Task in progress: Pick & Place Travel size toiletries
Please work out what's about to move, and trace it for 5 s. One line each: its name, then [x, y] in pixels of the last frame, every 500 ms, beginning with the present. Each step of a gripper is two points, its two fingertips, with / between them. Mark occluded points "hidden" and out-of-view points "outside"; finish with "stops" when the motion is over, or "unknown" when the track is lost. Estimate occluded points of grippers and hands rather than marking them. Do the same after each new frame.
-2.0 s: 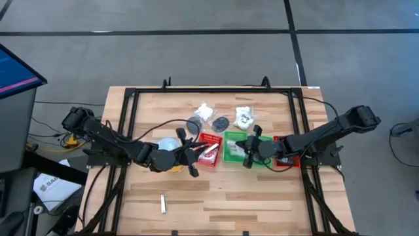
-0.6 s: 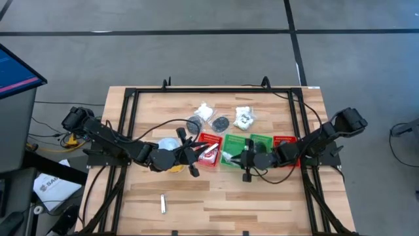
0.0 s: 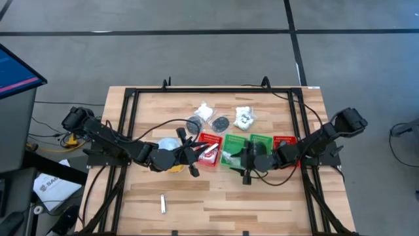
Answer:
robot's left gripper: [209, 142]/[209, 145] [209, 142]/[209, 144] [210, 124]/[210, 126] [206, 106]/[207, 108] [202, 100]/[203, 101] [206, 103]/[208, 106] [203, 103]/[207, 107] [202, 104]/[206, 108] [203, 107]/[205, 109] [204, 107]/[204, 107] [210, 100]/[210, 100]
robot's right gripper: [229, 167]/[230, 157] [229, 176]/[229, 165] [226, 175]/[225, 166] [225, 175]/[225, 166] [225, 167]/[226, 159] stops

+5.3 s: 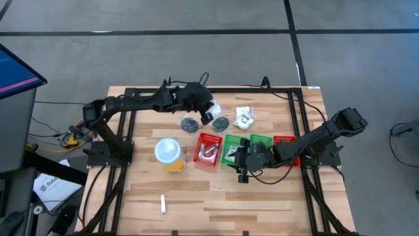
clear packet of white tablets: [212, 110] [216, 120] [216, 126] [215, 131] [213, 133] [213, 134] [216, 138] [225, 144] [235, 149] [235, 151] [234, 153]
robot's left gripper: [213, 104]/[213, 104] [216, 114]/[216, 114] [217, 124]/[217, 124] [215, 128]/[215, 128] [213, 130]/[213, 130] [213, 130]/[213, 130] [210, 123]/[211, 124] stops
robot's right gripper: [227, 164]/[228, 156] [223, 155]/[225, 148] [217, 147]/[220, 140] [215, 142]/[217, 137] [213, 141]/[215, 136] [214, 140]/[214, 140] [220, 141]/[220, 141] [239, 144]/[239, 144] [239, 152]/[239, 152] stops

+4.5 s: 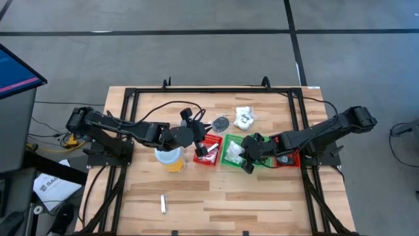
robot's right gripper: [239, 155]/[239, 154] [239, 155]/[240, 153] [238, 153]/[239, 151] [240, 146]/[241, 144] [237, 146]/[238, 144] [243, 130]/[245, 129] [252, 119]/[254, 118] [253, 118]/[257, 114] [254, 117]/[259, 112] [254, 118]/[259, 115] [251, 120]/[254, 117]

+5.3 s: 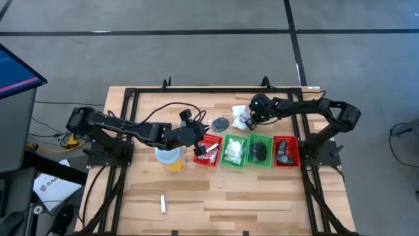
printed packet of white tablets: [242, 121] [242, 119] [239, 126] [237, 141] [236, 154] [234, 157] stops
robot's right gripper: [251, 119]/[251, 119] [251, 116]/[251, 116] [248, 125]/[248, 125] [247, 139]/[247, 139] [245, 151]/[245, 151] [242, 157]/[242, 157] [240, 156]/[240, 156] [240, 157]/[240, 157] [238, 150]/[239, 146] [241, 132]/[243, 129] [247, 116]/[250, 114]

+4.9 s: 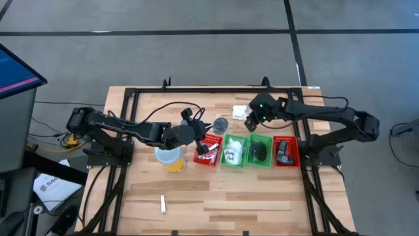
clear packet of white tablets: [241, 112] [241, 112] [240, 112] [239, 112] [237, 113] [235, 114] [233, 115] [235, 116] [238, 113] [238, 121] [239, 132]
robot's right gripper: [246, 118]/[249, 115] [248, 110]/[252, 108] [248, 111]/[254, 107] [245, 112]/[250, 108] [242, 113]/[246, 110] [241, 111]/[241, 111] [237, 107]/[237, 107] [236, 107]/[236, 107] [237, 109]/[237, 109] [236, 117]/[236, 117] [238, 128]/[238, 128]

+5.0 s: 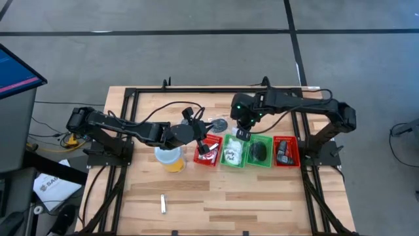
clear packet of white tablets: [239, 132] [238, 136] [237, 139] [237, 141] [235, 145] [234, 146] [234, 145] [234, 144] stops
robot's right gripper: [238, 128]/[238, 128] [236, 132]/[236, 132] [239, 137]/[239, 137] [237, 139]/[237, 139] [235, 146]/[235, 146] [233, 146]/[233, 146] [233, 146]/[233, 146] [233, 145]/[233, 145] [234, 146]/[234, 142] [231, 142]/[231, 135] [228, 124]/[229, 119]

